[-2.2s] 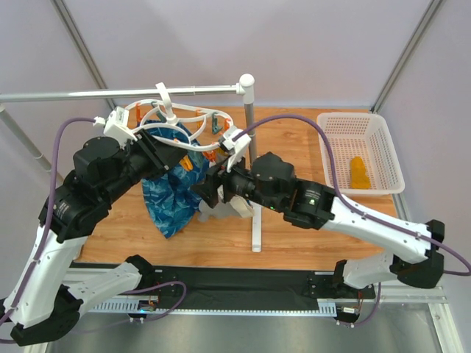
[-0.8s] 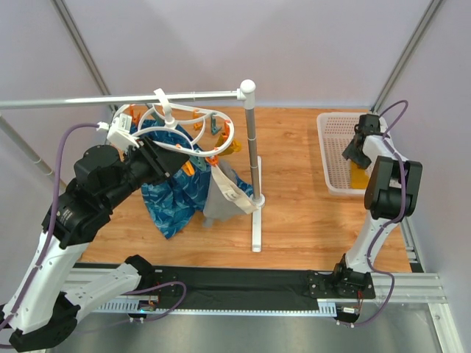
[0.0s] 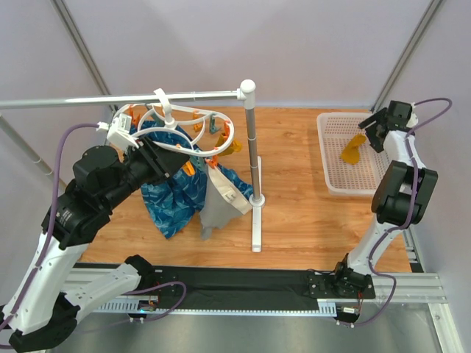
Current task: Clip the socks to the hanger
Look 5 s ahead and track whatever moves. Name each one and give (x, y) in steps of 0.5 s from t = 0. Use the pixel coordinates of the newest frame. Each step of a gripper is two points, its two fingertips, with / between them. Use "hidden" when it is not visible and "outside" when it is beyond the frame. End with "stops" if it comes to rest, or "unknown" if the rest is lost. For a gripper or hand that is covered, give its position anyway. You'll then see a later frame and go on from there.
yellow sock: (352, 149) (351, 151) (350, 153) (349, 152) (327, 150) (260, 217) (249, 219) (318, 188) (360, 155) (344, 160) (344, 159)
robot's left gripper: (183, 158)/(188, 155) (184, 158)/(190, 156) (185, 159)/(190, 156) (184, 160)/(189, 157) (185, 159)/(190, 157) (183, 161)/(188, 160) (185, 163)/(190, 161) (186, 163)/(191, 162) (194, 163)/(199, 162) (199, 161)/(204, 160) (194, 162)/(199, 162)
robot's right gripper: (361, 127)/(371, 143) (349, 141)/(357, 149) (343, 145)/(352, 149) (348, 150)/(348, 150) (326, 149)/(326, 149) (254, 227)/(254, 227) (229, 245)/(229, 245) (324, 172)/(324, 172) (364, 147)/(364, 147) (335, 159)/(349, 161) (348, 138)/(355, 148)

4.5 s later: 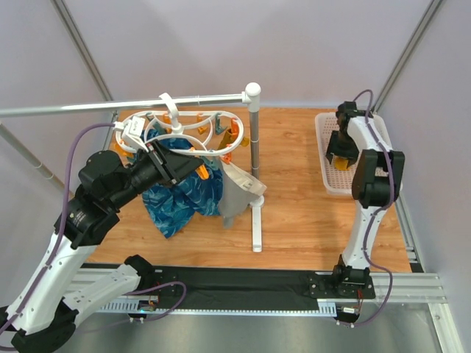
yellow sock: (342, 160) (344, 159) (344, 159) (340, 156) (311, 154) (258, 215) (220, 212) (215, 200) (213, 192) (212, 188) (212, 187)
robot's right gripper: (334, 162)/(348, 166) (347, 137)/(353, 147) (349, 146)/(354, 156) (350, 156)/(350, 156) (313, 146)/(313, 146) (255, 221)/(255, 221) (221, 200)/(221, 200) (215, 187)/(215, 187) (216, 180)/(216, 180) (212, 176)/(212, 176) (213, 175)/(213, 175)

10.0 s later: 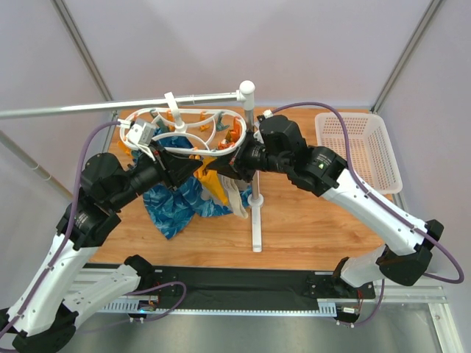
yellow sock: (210, 180) (210, 179) (209, 180) (210, 180) (208, 182) (205, 183) (203, 185) (202, 185) (202, 184) (197, 188) (186, 191)
white round clip hanger: (183, 132) (180, 132) (177, 132) (176, 132) (175, 132) (174, 133) (171, 133) (171, 133) (169, 134) (169, 134) (163, 140)
robot's left gripper: (197, 158)/(202, 161) (196, 158)/(201, 161) (194, 157)/(200, 159) (193, 157)/(198, 159) (189, 157)/(195, 158) (188, 157)/(193, 159) (188, 158)/(194, 159) (188, 159)/(193, 160) (183, 160)/(195, 163) (171, 163)/(192, 167) (159, 183)/(177, 189)
robot's right gripper: (208, 166)/(208, 166) (206, 167)/(206, 167) (206, 169)/(206, 169) (203, 167)/(203, 167) (203, 171)/(203, 171) (201, 173)/(201, 173) (196, 170)/(196, 170) (195, 169)/(195, 169) (195, 169)/(195, 169) (192, 169)/(199, 184) (219, 201)/(238, 208)

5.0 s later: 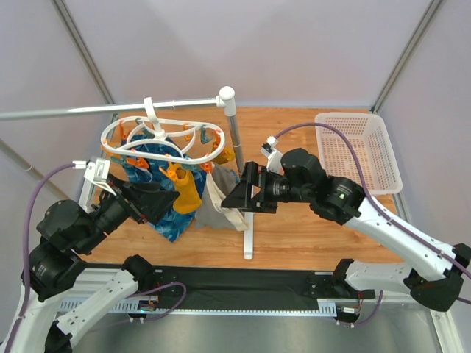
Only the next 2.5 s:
yellow sock: (186, 191) (176, 190) (165, 188) (167, 189) (167, 190) (164, 195)
robot's left gripper: (160, 184)/(178, 191) (171, 214)/(184, 219) (176, 225)/(189, 227) (174, 223)/(187, 225) (197, 228)/(208, 230) (211, 222)/(205, 234)
robot's right gripper: (222, 203)/(241, 209) (267, 220)/(291, 219) (284, 217)/(306, 221) (286, 215)/(307, 220) (278, 227)/(292, 231) (279, 217)/(287, 226)

